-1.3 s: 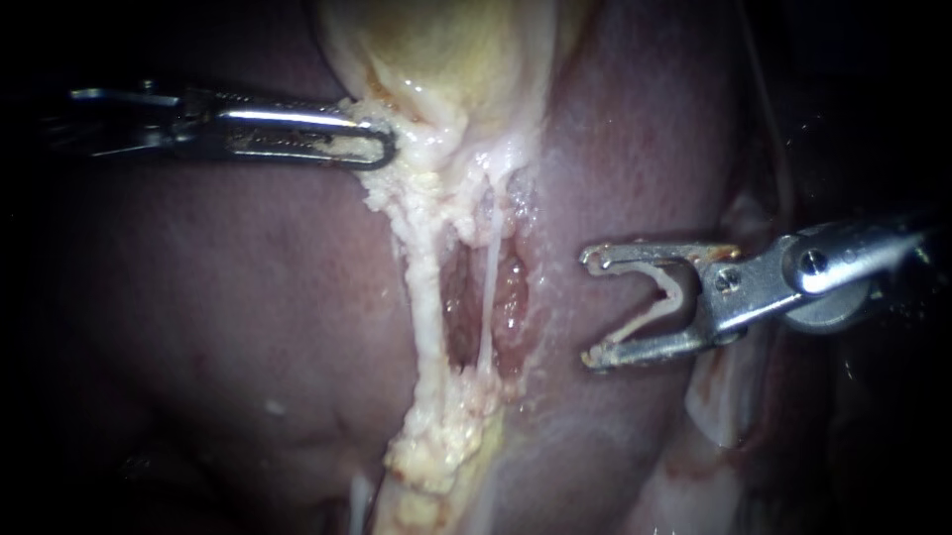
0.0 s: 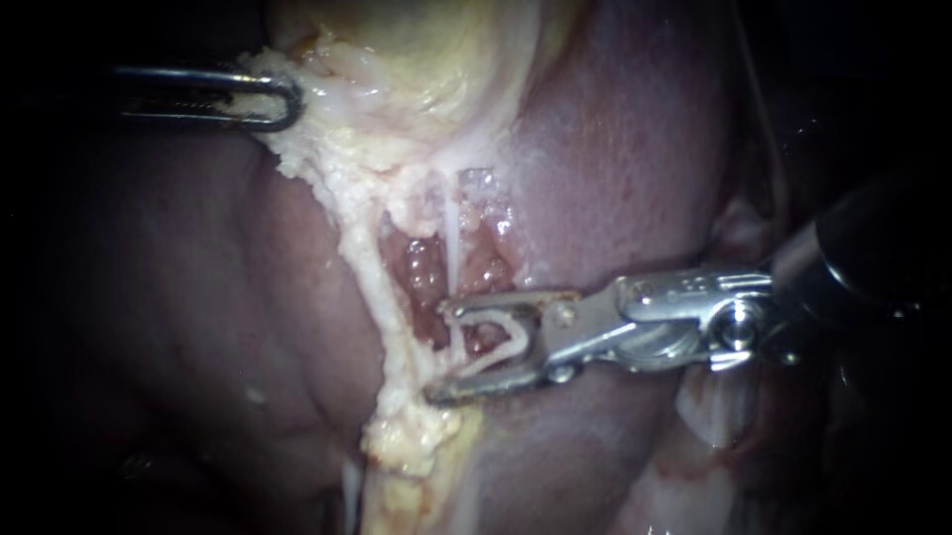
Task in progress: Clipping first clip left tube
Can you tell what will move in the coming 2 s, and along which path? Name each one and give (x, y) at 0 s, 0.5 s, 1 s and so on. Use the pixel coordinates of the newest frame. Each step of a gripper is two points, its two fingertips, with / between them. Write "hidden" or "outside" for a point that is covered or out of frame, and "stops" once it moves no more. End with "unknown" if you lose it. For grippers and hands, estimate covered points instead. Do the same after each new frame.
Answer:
white surgical clip: (479, 346) (429, 351) (378, 361) (379, 416) (372, 422)
thick white tube (cystic duct): (378, 294) (365, 294) (354, 297) (351, 315) (347, 318)
right gripper: (442, 309)/(427, 394) (391, 317)/(374, 395) (341, 330)/(320, 404) (329, 383)/(317, 465) (314, 389)/(309, 473)

